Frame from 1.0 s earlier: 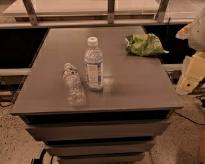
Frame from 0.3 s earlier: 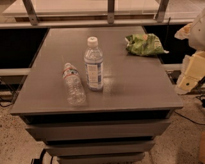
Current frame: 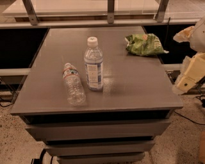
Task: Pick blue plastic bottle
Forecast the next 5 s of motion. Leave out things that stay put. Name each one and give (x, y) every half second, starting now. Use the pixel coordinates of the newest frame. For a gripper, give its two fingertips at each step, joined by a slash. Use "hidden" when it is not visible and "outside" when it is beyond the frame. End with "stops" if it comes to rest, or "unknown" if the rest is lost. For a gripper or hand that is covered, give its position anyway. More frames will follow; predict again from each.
blue-labeled plastic bottle: (94, 65) (94, 65) (94, 65) (94, 65) (94, 65) (94, 65) (94, 65) (94, 65) (94, 65) (91, 62) (87, 60)
robot gripper: (176, 91)/(175, 38) (150, 88)/(152, 38) (119, 83)/(126, 34) (87, 78)/(102, 30) (76, 76)/(93, 28) (83, 77)/(99, 31) (88, 81)/(103, 38) (92, 85)/(107, 46) (96, 90)/(110, 54) (90, 83)/(102, 55) (83, 76)/(94, 56)

